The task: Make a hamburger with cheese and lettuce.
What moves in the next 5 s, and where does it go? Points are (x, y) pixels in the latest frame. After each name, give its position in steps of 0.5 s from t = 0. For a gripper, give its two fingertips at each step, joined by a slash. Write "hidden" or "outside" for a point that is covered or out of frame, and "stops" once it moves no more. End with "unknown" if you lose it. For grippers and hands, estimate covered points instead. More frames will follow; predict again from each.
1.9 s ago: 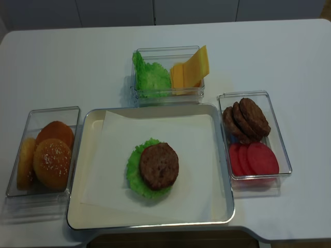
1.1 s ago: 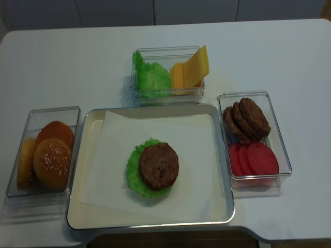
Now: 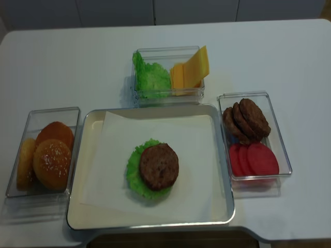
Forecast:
black robot gripper: outside outside (291, 147)/(315, 152) (242, 68)/(263, 71) (217, 52)/(234, 56) (204, 53)/(219, 57) (202, 57)/(216, 60) (200, 60)/(214, 63) (201, 61)/(209, 64) (201, 61)/(205, 63) (201, 66)/(205, 66)

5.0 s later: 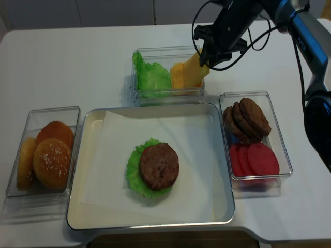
yellow cheese slice: (195, 68) (195, 68) (195, 68) (195, 64) (195, 63) (196, 58) (198, 51) (200, 44) (200, 37) (200, 31) (201, 34)
black robot gripper: (201, 66)/(205, 66) (202, 67)/(205, 66) (201, 66)/(204, 66) (199, 58)/(203, 57) (199, 55)/(202, 54) (199, 49)/(203, 48) (200, 42)/(203, 41) (200, 34)/(204, 33) (200, 25)/(204, 24) (200, 17)/(204, 16) (201, 19)/(205, 18)

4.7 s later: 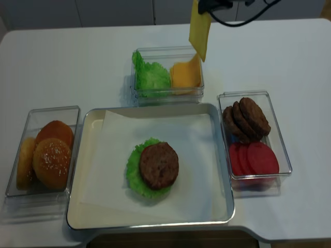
yellow cheese slice: (200, 28) (202, 39) (204, 51) (206, 63) (183, 92) (163, 120) (156, 140) (149, 159) (150, 164) (153, 165) (155, 165)
black robot gripper: (200, 13)/(204, 12) (201, 23)/(205, 22) (203, 33)/(206, 32) (204, 44)/(208, 42) (180, 73)/(184, 71) (159, 102)/(162, 100) (150, 124)/(153, 122) (142, 145)/(145, 143) (143, 152)/(145, 149) (147, 153)/(149, 150) (150, 152)/(153, 149)

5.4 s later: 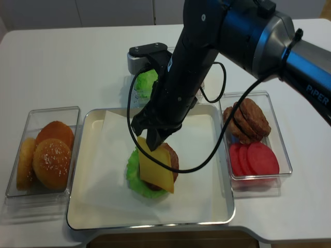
yellow cheese slice: (155, 165) (157, 160) (158, 160) (159, 160) (161, 161) stops
black robot gripper: (152, 151)/(154, 149) (155, 144)/(157, 142) (158, 144)/(160, 141) (159, 143)/(162, 139) (161, 134)/(166, 127) (164, 124)/(170, 115) (189, 106)/(197, 98) (237, 117)/(244, 108) (295, 149)/(303, 139) outside outside

